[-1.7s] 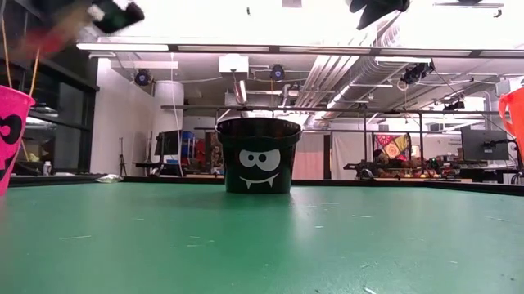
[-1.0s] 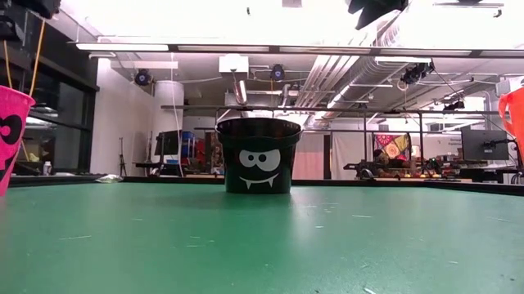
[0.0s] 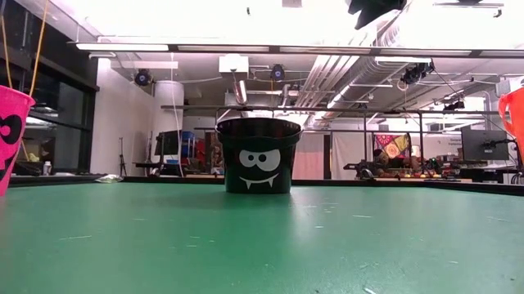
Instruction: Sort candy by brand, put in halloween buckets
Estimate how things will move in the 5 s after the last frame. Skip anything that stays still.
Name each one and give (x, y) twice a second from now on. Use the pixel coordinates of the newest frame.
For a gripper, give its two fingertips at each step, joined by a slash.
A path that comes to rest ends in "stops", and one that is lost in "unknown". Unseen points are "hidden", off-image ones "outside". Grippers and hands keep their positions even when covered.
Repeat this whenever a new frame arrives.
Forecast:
pink wrapped candy: hidden hidden hidden hidden (144, 192) (146, 192) (149, 187) (159, 175) (168, 163) hidden hidden
robot's left gripper: outside outside outside outside (106, 10)/(106, 9) (136, 114)/(122, 111) (162, 171)/(141, 171) (147, 193)/(125, 197) (147, 190)/(145, 191) (138, 72)/(138, 72) outside
robot's right gripper: (350, 16)/(356, 30) (350, 16)/(356, 30) (350, 16)/(356, 30) (350, 16)/(356, 30) (351, 16)/(357, 30) (349, 15)/(356, 30) (341, 23)/(351, 37) (338, 39)/(347, 50) stops

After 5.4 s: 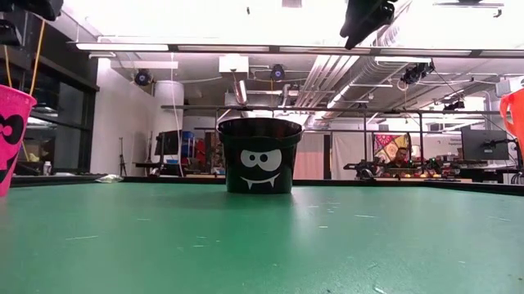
robot's left gripper: outside (136, 11)/outside (166, 24)/outside (169, 27)/(176, 4) (169, 27)/(176, 4) (168, 26)/(174, 2) (168, 27)/(174, 3) (168, 26)/(174, 2) (167, 26)/(172, 0) stops
robot's right gripper: (342, 38)/(348, 50) (422, 16)/(417, 43) outside outside outside outside outside outside outside outside outside

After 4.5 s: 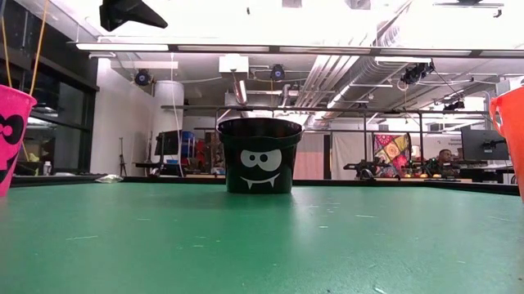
red wrapped candy: hidden hidden (520, 2) (408, 19) (438, 67) hidden hidden hidden hidden hidden hidden
robot's left gripper: (167, 24)/outside (167, 23)/outside outside outside outside (198, 0)/outside (206, 25)/(213, 7) (173, 84)/(187, 83) (143, 154)/(159, 157) (124, 161)/(140, 167) (113, 169)/(124, 175)
robot's right gripper: outside outside outside (398, 15)/(398, 15) (386, 60)/(386, 60) outside outside (415, 18)/(429, 44) (379, 46)/(400, 62) (379, 53)/(399, 67) (380, 54)/(399, 68)

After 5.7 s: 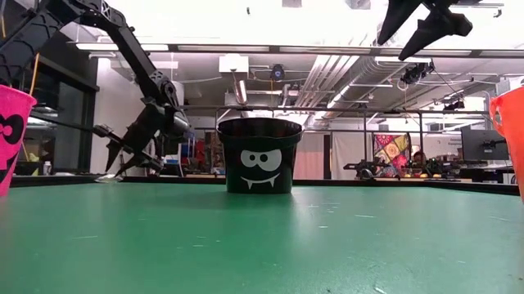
pale green wrapped candy: (109, 178) (110, 178) (111, 178) (152, 164) (231, 107) (367, 34) (464, 7) hidden (508, 47) hidden hidden
robot's left gripper: (107, 172)/(114, 176) (108, 175)/(114, 180) (113, 185)/(113, 185) (146, 172)/(146, 172) (227, 105)/(227, 105) (361, 19)/(361, 19) outside outside outside (434, 36)/(455, 5) outside
robot's right gripper: (380, 46)/(400, 61) (381, 44)/(402, 60) (387, 45)/(408, 60) (388, 46)/(408, 61) (379, 36)/(398, 47) outside/(392, 11) outside/(384, 13) outside/(380, 17) outside/(396, 11) (422, 10)/(437, 33) (438, 54)/(445, 65)

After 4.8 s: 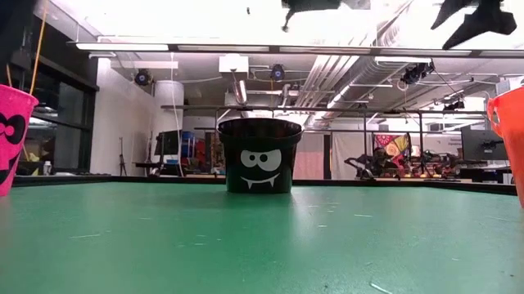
robot's left gripper: (344, 8)/(347, 1) (239, 9)/(239, 9) (169, 43)/(169, 43) (150, 47)/(150, 47) (150, 48)/(150, 48) (149, 47)/(149, 47) (132, 38)/(132, 38) (132, 50)/(132, 50) (131, 52)/(131, 52) (130, 56)/(130, 56) (129, 67)/(129, 67)
robot's right gripper: (431, 30)/(444, 48) (415, 41)/(415, 43) (377, 14)/(377, 14) outside (380, 26)/(380, 26) (399, 70)/(399, 70) (397, 97)/(397, 97) (412, 76)/(412, 76) (412, 70)/(412, 70) (413, 78)/(413, 78) (413, 78)/(413, 78)

